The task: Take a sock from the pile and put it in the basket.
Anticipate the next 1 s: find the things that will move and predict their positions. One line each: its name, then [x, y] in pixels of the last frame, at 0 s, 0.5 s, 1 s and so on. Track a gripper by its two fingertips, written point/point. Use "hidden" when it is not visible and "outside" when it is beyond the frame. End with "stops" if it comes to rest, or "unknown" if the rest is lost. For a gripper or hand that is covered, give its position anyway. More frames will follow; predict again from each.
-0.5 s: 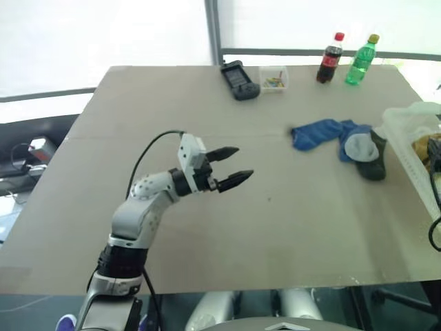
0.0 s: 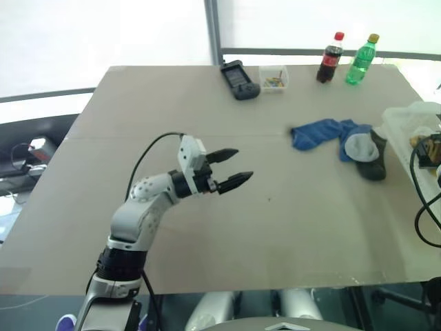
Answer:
left gripper: [239, 150]/[254, 172] [221, 160]/[237, 181] [184, 184]/[202, 206]
right gripper: outside [400, 134]/[361, 145] [342, 178]/[318, 203]

